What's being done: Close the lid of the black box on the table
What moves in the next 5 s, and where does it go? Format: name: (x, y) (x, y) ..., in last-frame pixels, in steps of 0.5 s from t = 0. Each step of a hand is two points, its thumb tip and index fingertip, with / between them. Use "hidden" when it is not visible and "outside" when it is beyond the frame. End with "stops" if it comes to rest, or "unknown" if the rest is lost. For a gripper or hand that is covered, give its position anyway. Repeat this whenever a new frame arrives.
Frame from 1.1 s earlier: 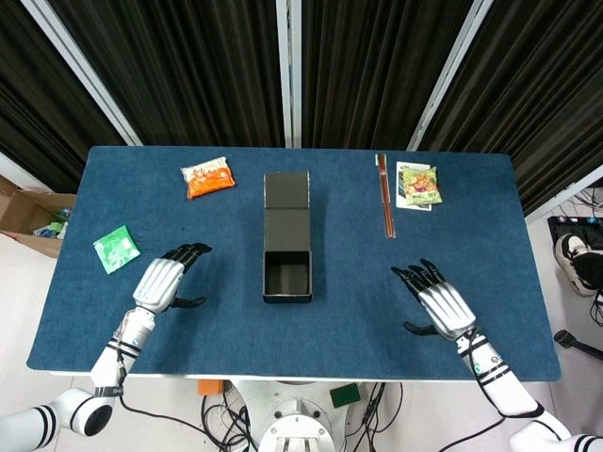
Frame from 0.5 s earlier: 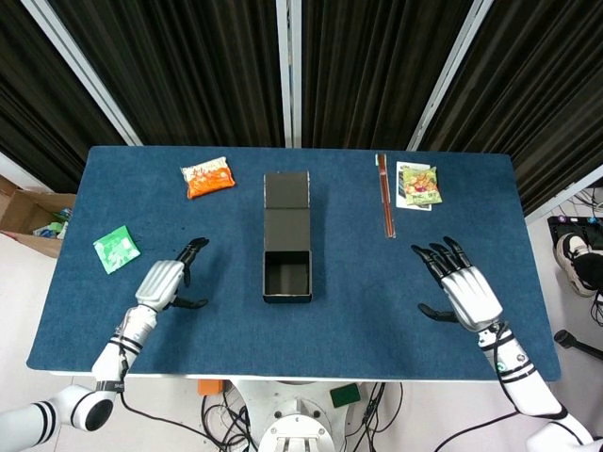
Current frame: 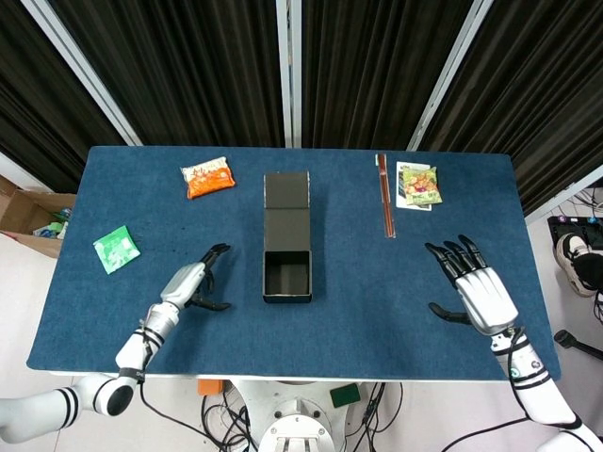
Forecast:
black box with hinged lid: (286, 237) (286, 237) (286, 237) (289, 235) (290, 228) (297, 224) (306, 244) (290, 282) (286, 278) stops
left robot hand: (230, 305)/(230, 247) (253, 303)/(251, 246) (268, 303)/(262, 247) (275, 299)/(267, 246) (274, 292)/(265, 241) (274, 294)/(269, 238) (277, 301)/(279, 242) (272, 298)/(276, 243) (268, 292)/(268, 238) (258, 299)/(255, 242) (241, 300)/(231, 245)
right robot hand: (430, 304)/(425, 244) (434, 303)/(434, 242) (440, 303)/(441, 242) (443, 303)/(446, 242) (436, 297)/(440, 237) (389, 273)/(396, 215) (326, 256)/(330, 201) (301, 271)/(287, 213) (293, 264)/(280, 220) (285, 273)/(269, 226) (280, 292)/(263, 243)

